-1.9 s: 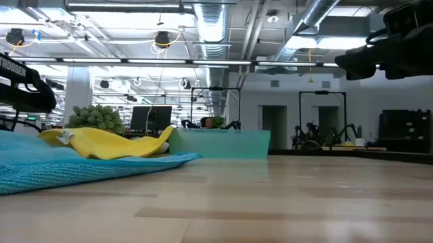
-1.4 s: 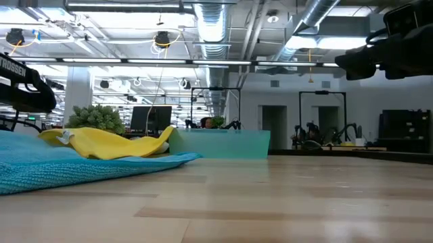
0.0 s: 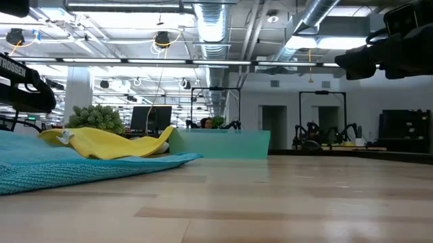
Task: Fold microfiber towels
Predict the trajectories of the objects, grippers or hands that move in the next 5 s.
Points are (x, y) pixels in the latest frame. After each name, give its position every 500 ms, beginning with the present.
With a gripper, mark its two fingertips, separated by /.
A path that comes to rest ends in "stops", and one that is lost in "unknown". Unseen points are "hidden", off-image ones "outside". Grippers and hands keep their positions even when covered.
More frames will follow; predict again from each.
robot's left gripper: outside (68, 1)/outside (75, 3)/outside (83, 3)/outside outside (90, 43)/(81, 34) (54, 109)/(51, 108) (43, 126)/(37, 127) (39, 137)/(30, 141) (54, 135)/(50, 139) (59, 133)/(59, 133)
robot's right gripper: (367, 54)/(334, 63) (369, 4)/(335, 35) outside/(332, 16) outside/(322, 32) (337, 1)/(322, 32) (337, 2)/(322, 33) (335, 9)/(321, 38) (334, 15)/(320, 44) (332, 23)/(320, 50) stops

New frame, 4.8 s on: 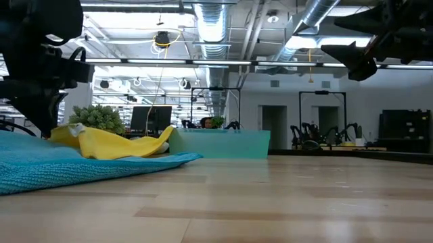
yellow microfiber towel: (108, 142) (111, 139) (113, 142) (114, 143) (114, 143) (114, 143) (116, 143) (114, 139) (113, 135) (114, 131) (117, 128)
robot's left gripper: (53, 137)/(53, 137) (85, 106)/(85, 106) (88, 101)/(87, 101) (78, 120)/(68, 125) (80, 123)/(67, 130) (78, 133)/(64, 141) (79, 142)/(69, 149) (81, 141)/(80, 142) (99, 120)/(99, 120) (118, 93)/(118, 93) (126, 90)/(126, 90)
robot's right gripper: (333, 24)/(320, 49) (326, 31)/(317, 56) (287, 70)/(288, 87) (267, 83)/(267, 99) (266, 80)/(265, 96) (266, 79)/(265, 96) (267, 79)/(265, 96) (251, 73)/(253, 89) (154, 77)/(166, 87) (128, 93)/(147, 107) (130, 90)/(153, 103)

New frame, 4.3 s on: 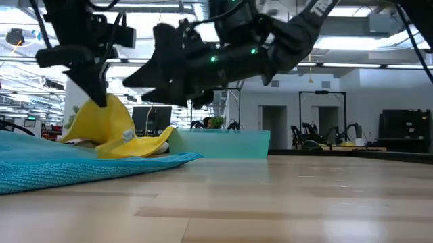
yellow microfiber towel: (112, 132) (116, 129) (119, 127) (121, 126) (123, 126) (124, 125) (130, 128) (141, 129) (161, 110) (181, 92) (214, 87)
translucent teal plastic bin: (219, 144) (219, 144) (219, 144) (219, 144) (219, 144) (219, 144) (219, 144) (221, 144) (225, 144) (229, 144) (230, 144)
robot's left gripper: (105, 106)/(105, 106) (124, 90)/(124, 90) (127, 90)/(127, 90) (128, 89)/(128, 89) (134, 87)/(134, 87) (134, 87)/(134, 87) (124, 107)/(121, 110) (110, 134)/(108, 140) (102, 146)/(102, 146) (134, 77)/(134, 77) outside
robot's right gripper: (125, 86)/(144, 100) (127, 89)/(147, 104) (130, 86)/(154, 99) (104, 117)/(135, 125) (110, 126)/(141, 133) (141, 143)/(142, 143) (166, 127)/(166, 127) (173, 127)/(173, 127) (190, 106)/(190, 106) (267, 49)/(267, 49) outside

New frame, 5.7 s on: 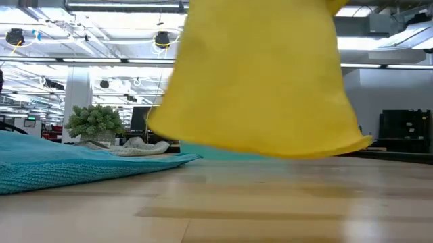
yellow microfiber towel: (260, 80) (271, 97) (283, 111) (296, 121) (296, 121) (295, 120) (294, 118) (294, 117) (295, 114) (299, 109) (295, 109)
robot's left gripper: outside (200, 54)/(200, 54) (169, 64)/(169, 65) (210, 66)/(210, 66) (250, 77)/(250, 77) (289, 89)/(299, 96) (271, 105)/(283, 115) (259, 104)/(260, 107) (257, 79)/(257, 79) (217, 87)/(217, 87) (232, 105)/(237, 106)
robot's right gripper: outside (321, 33)/(321, 33) (314, 39)/(314, 39) (314, 41)/(314, 41) (310, 44)/(310, 44) (304, 42)/(304, 42) (303, 40)/(304, 40) (304, 40)/(304, 40) (308, 42)/(309, 42) (317, 29)/(318, 29) (287, 24)/(287, 25)

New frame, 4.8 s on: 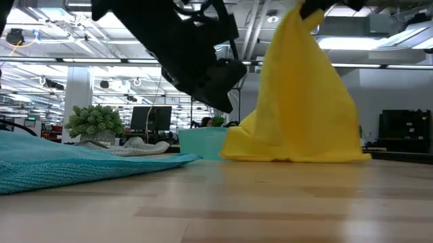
yellow microfiber towel: (302, 105) (284, 115) (281, 109) (280, 107) (278, 108) (265, 113) (265, 92) (242, 87) (235, 82) (253, 79) (273, 82)
robot's left gripper: (229, 109)/(230, 110) (218, 121)/(229, 124) (233, 124)/(252, 123) (240, 128)/(259, 124) (239, 147)/(243, 147) (196, 137)/(196, 137) (165, 34)/(165, 34) (187, 8)/(187, 8) (202, 16)/(202, 16) outside (136, 12)/(136, 12)
robot's right gripper: (298, 18)/(299, 18) (269, 47)/(269, 47) (251, 25)/(251, 25) (240, 15)/(240, 16) (245, 19)/(245, 20) (271, 35)/(272, 36) outside (292, 4)/(292, 4) (300, 13)/(301, 13) (340, 0)/(340, 0) outside

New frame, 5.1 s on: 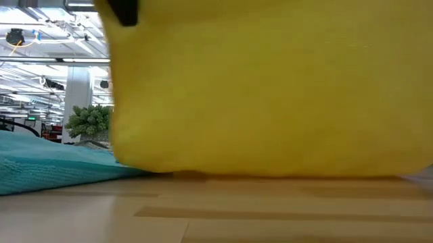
yellow microfiber towel: (277, 82) (277, 112) (280, 138) (281, 148) (280, 155) (277, 163) stops
robot's left gripper: (117, 26)/(117, 26) (161, 52)/(161, 52) (174, 115)/(174, 115) (172, 139)/(172, 139) (177, 130)/(173, 138) (161, 104)/(154, 119) (184, 46)/(167, 42) (162, 113)/(126, 127) (158, 148)/(125, 168) (164, 152)/(138, 170) (153, 161)/(140, 170)
robot's right gripper: outside (365, 58)/(365, 59) (363, 104)/(363, 104) (345, 124)/(346, 124) (336, 127)/(338, 126) (328, 129)/(336, 123) (408, 64)/(390, 69) (400, 95)/(379, 101) (405, 137)/(381, 136) (414, 190)/(385, 178) (414, 193)/(393, 184)

